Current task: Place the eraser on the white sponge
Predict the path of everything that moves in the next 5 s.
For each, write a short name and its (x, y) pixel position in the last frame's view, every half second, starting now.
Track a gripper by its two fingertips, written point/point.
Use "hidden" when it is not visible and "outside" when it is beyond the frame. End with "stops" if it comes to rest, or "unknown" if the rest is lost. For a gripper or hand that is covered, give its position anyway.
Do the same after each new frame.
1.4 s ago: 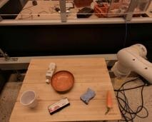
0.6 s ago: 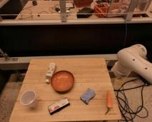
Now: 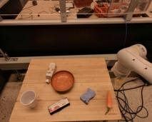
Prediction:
robot's right gripper: (118, 88)/(113, 71) (114, 89)/(109, 72) (109, 91)/(102, 73) (103, 91)/(94, 74) (97, 93)/(88, 76) (93, 94)/(83, 78) (90, 96)/(79, 81) (88, 97)/(76, 83) (85, 98)/(72, 85) (83, 99)/(69, 89) (81, 101)/(66, 92)

